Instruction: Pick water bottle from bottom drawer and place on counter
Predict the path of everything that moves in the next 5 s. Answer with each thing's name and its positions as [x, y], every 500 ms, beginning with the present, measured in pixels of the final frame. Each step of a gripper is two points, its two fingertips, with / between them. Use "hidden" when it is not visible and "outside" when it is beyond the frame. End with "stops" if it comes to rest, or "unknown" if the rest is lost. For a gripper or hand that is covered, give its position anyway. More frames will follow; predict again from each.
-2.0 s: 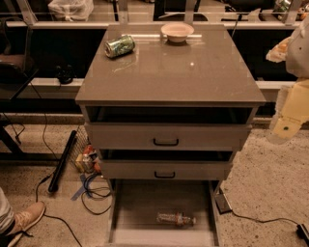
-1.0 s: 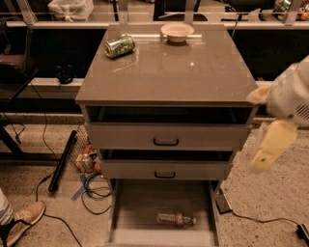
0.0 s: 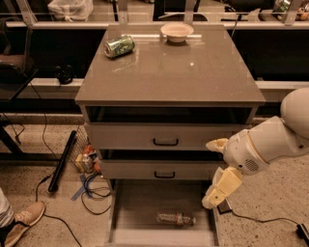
robot gripper: [207, 145]/[205, 205] [205, 148]/[202, 208] [198, 159]/[194, 215] [190, 175]/[186, 224] [188, 176]/[183, 226] [187, 181]/[182, 228] [189, 182]/[184, 228] [194, 185]/[189, 228] [196, 187]/[190, 228] [192, 187]/[188, 227] [188, 187]/[184, 226]

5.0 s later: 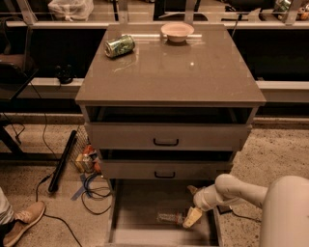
clear plastic water bottle: [176, 219] [176, 219] [176, 219] [176, 219] [176, 218] [183, 218] [193, 216] [197, 213] [204, 207] [212, 199] [220, 192]
robot gripper: [188, 187]/[184, 226] [185, 192]/[181, 228] [181, 197]/[178, 230] [178, 202]/[175, 230] [176, 207]/[173, 225] [181, 208]/[180, 226] [190, 206]/[190, 223] [194, 203]/[195, 222] [200, 197]/[201, 216] [208, 189]/[210, 209] [216, 181]/[218, 202]

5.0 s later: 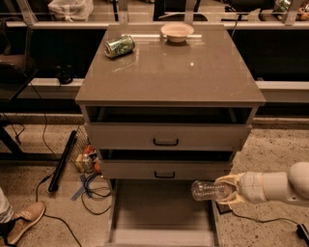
clear plastic water bottle: [220, 192] [239, 170] [262, 148] [261, 144] [255, 124] [246, 97] [237, 70] [225, 67] [213, 65] [203, 64] [196, 67]
robot gripper: [216, 181]/[218, 202] [236, 158]/[238, 182] [259, 135]/[261, 163] [256, 131]/[259, 158] [252, 111]/[252, 138] [246, 85]/[244, 110] [240, 58]/[236, 82] [227, 56]/[223, 79] [215, 54]/[210, 76] [206, 51]/[200, 75] [205, 46]/[198, 80]

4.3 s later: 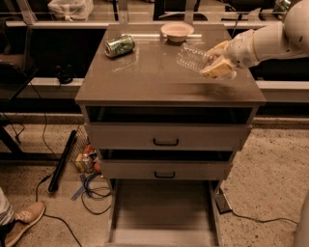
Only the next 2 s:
clear plastic water bottle: [205, 63] [199, 66] [192, 69] [187, 71] [187, 72]
robot gripper: [207, 53]/[201, 74] [206, 48]/[199, 79] [204, 43]/[196, 84] [207, 39]/[197, 87] [217, 39]/[206, 88]

